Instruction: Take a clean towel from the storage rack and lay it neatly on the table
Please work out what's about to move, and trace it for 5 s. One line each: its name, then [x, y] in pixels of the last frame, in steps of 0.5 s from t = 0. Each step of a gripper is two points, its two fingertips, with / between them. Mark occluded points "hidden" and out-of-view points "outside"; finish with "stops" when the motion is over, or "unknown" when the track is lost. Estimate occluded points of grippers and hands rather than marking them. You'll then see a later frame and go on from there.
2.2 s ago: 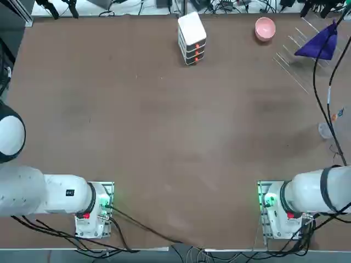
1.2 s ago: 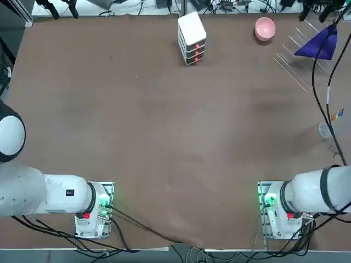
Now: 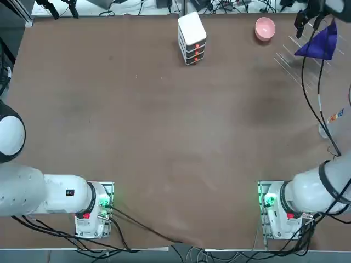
purple towel: [321, 45] [321, 45] [321, 45] [321, 45] [321, 45] [321, 45] [321, 45] [321, 45] [319, 44] [297, 50] [273, 69]
right gripper: [298, 37]/[314, 32] [309, 36]/[321, 29] [324, 36]/[332, 30] [329, 36]/[336, 30] [330, 34]/[335, 30] [331, 33]/[335, 30] [332, 32]/[334, 30] [333, 26]/[335, 26] [333, 22]/[335, 23] [307, 30]/[309, 31] [281, 48]/[284, 49]

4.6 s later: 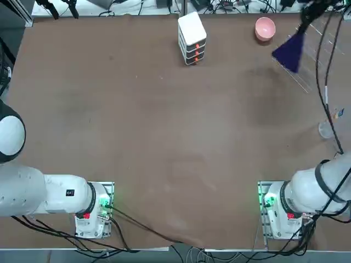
purple towel: [290, 53] [268, 74] [253, 89] [250, 98] [258, 95] [259, 93] [261, 90] stops
right gripper: [299, 32]/[302, 33] [275, 54]/[278, 55] [258, 71]/[260, 72] [261, 81]/[263, 82] [266, 81]/[268, 82] [269, 76]/[272, 77] [270, 73]/[274, 74] [270, 70]/[278, 71] stops

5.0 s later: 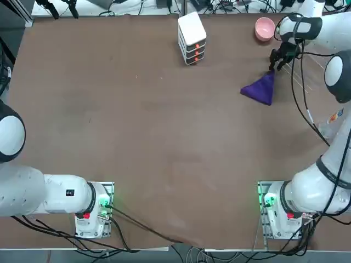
purple towel: [261, 89] [261, 89] [261, 89] [261, 89] [261, 89] [261, 89] [261, 89] [261, 89] [261, 90] [260, 91] [258, 96]
right gripper: [270, 70]/[279, 70] [270, 70]/[278, 71] [269, 71]/[276, 72] [270, 71]/[275, 72] [270, 71]/[275, 72] [271, 71]/[274, 72] [271, 70]/[274, 71] [272, 69]/[275, 70] [274, 75]/[277, 75] [271, 89]/[274, 90] [268, 105]/[270, 105]

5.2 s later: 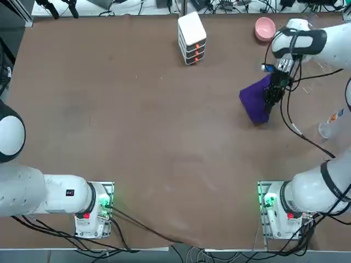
right gripper: [266, 112]/[268, 113] [265, 115]/[269, 116] [259, 98]/[271, 100] [247, 84]/[261, 86] [238, 84]/[248, 85] [239, 87]/[248, 87] [238, 90]/[247, 90] [239, 91]/[247, 91] [242, 92]/[246, 92] stops

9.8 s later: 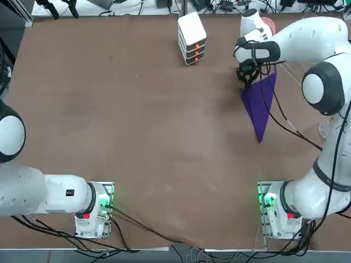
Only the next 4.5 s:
purple towel: [259, 105] [259, 105] [259, 105] [265, 107] [269, 108] stops
right gripper: [247, 88]/[249, 88] [254, 91]/[257, 91] [262, 94]/[264, 94] [282, 105]/[285, 105] [295, 110]/[298, 110] [295, 110]/[304, 107] [290, 94]/[307, 89] [283, 50]/[299, 52] [291, 27]/[309, 29] [295, 15]/[313, 18]

